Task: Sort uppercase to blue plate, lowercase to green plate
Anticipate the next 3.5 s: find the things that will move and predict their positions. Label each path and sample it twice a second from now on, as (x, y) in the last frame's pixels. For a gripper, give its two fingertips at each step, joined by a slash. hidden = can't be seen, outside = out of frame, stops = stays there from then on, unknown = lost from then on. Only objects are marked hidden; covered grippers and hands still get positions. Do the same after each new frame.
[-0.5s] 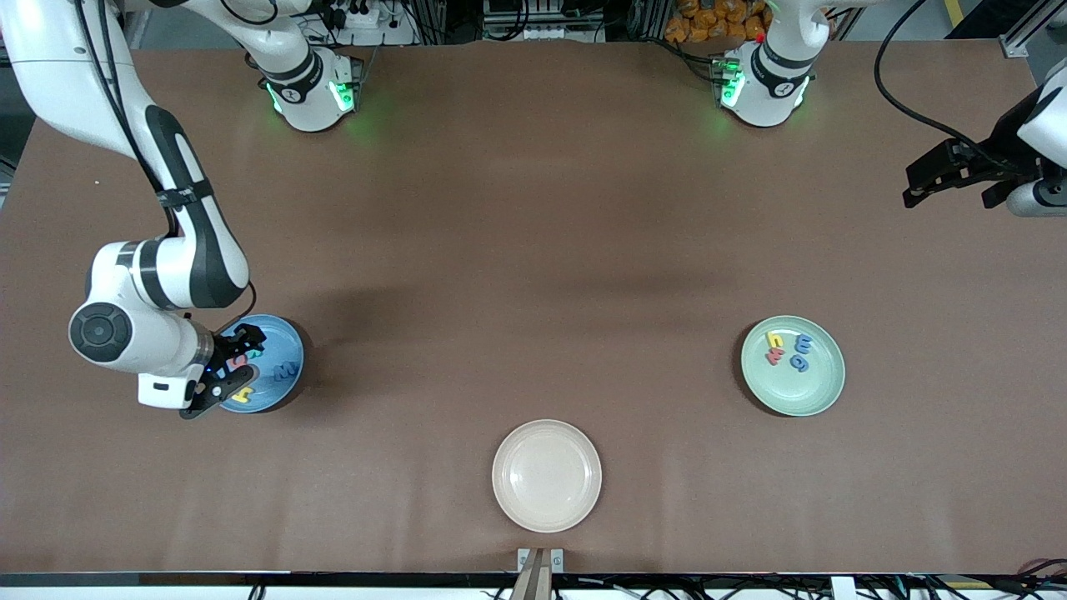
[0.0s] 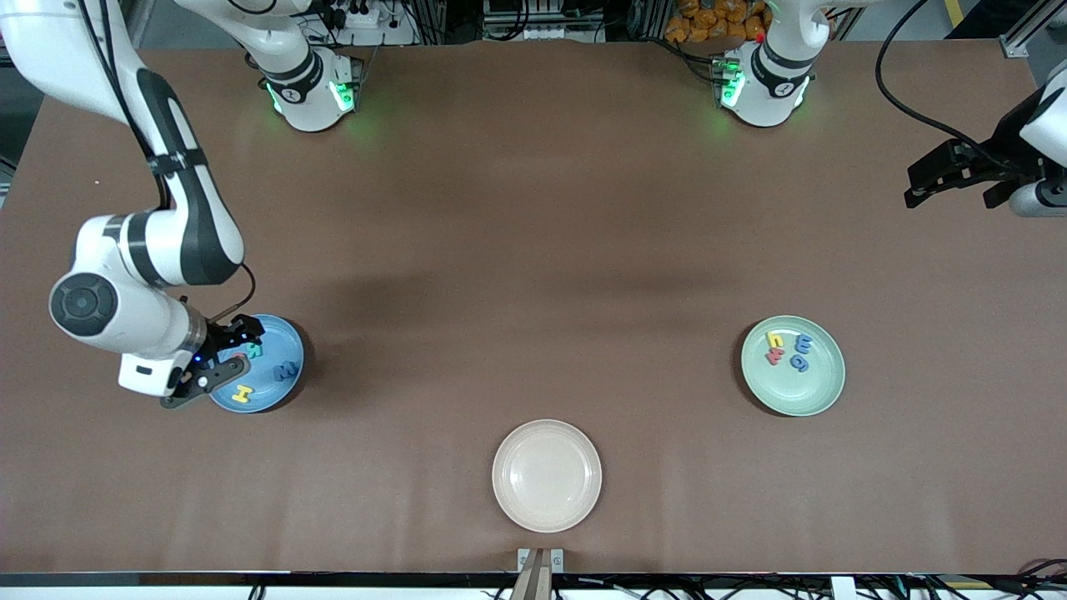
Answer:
robot's right gripper: (209, 365)/(255, 341) (165, 323)/(220, 310) (103, 292)/(165, 283) (58, 268)/(131, 257) (56, 249)/(130, 241) (49, 233)/(124, 227) stops

